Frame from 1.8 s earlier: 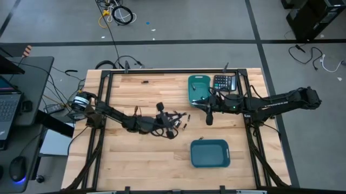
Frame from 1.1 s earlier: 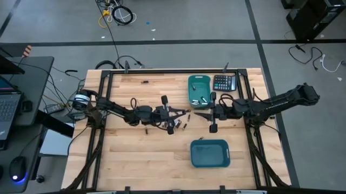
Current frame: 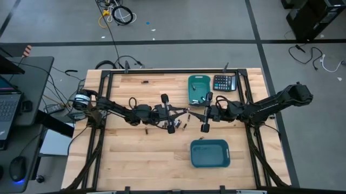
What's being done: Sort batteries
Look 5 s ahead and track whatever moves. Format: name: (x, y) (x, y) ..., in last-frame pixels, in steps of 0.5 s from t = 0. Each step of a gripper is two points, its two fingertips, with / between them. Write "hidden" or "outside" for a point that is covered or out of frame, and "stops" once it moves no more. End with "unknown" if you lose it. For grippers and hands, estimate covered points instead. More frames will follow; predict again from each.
black and silver battery: (188, 109) (190, 109) (190, 108) (192, 106) (194, 101) (196, 97) (201, 97) (202, 99) (202, 100) stops
robot's left gripper: (186, 108)/(186, 110) (188, 109)/(189, 111) (188, 108)/(189, 110) (189, 108)/(189, 110) (188, 105)/(189, 111) (184, 105)/(186, 110) (183, 104)/(185, 109) (183, 104)/(185, 109) (181, 106)/(183, 111) (173, 118)/(174, 123) (166, 122)/(167, 127)
robot's right gripper: (188, 112)/(189, 106) (188, 111)/(189, 105) (188, 111)/(189, 105) (189, 109)/(189, 107) (189, 106)/(189, 104) (196, 93)/(197, 92) (199, 96)/(200, 95) (203, 99)/(204, 98) (203, 99)/(204, 97) (200, 98)/(202, 95) (199, 99)/(201, 97)

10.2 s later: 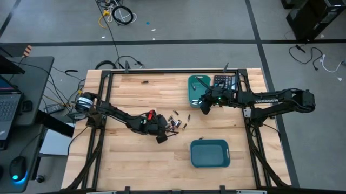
black and silver battery: (168, 127) (168, 127) (176, 115) (185, 113) (188, 113) (188, 111) (189, 110) (188, 108) (188, 107) (195, 96) (202, 96)
robot's left gripper: (164, 124)/(164, 124) (165, 120)/(165, 121) (177, 115)/(177, 115) (182, 112)/(182, 112) (185, 114)/(185, 114) (186, 111)/(186, 112) (186, 110)/(186, 110) (186, 109)/(186, 109) (186, 108)/(186, 109) (180, 105)/(180, 106) (178, 104)/(179, 105)
robot's right gripper: (199, 99)/(201, 97) (198, 100)/(199, 98) (190, 105)/(191, 102) (188, 114)/(188, 110) (189, 116)/(189, 111) (189, 116)/(189, 110) (189, 113)/(189, 108) (188, 109)/(189, 106) (188, 107)/(188, 106) (194, 94)/(195, 93) (202, 97)/(202, 96)

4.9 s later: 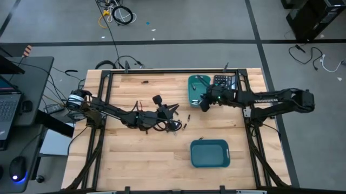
robot's left gripper: (178, 104)/(179, 105) (176, 106)/(177, 107) (176, 107)/(176, 108) (174, 113)/(175, 114) (171, 128)/(171, 129) (174, 133)/(174, 134) (176, 132)/(175, 135) (178, 131)/(177, 136) (176, 131)/(174, 135) (175, 132)/(173, 137) (173, 134)/(172, 136)
robot's right gripper: (201, 96)/(201, 96) (202, 98)/(203, 97) (202, 98)/(203, 97) (200, 97)/(202, 95) (199, 97)/(201, 95) (196, 100)/(197, 98) (201, 103)/(201, 101) (203, 105)/(204, 103) stops

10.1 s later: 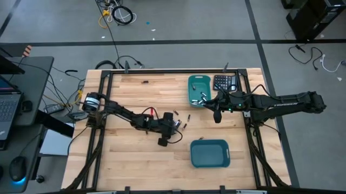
black and copper battery: (176, 113) (176, 113) (176, 112) (179, 110) (182, 106) (185, 103) stops

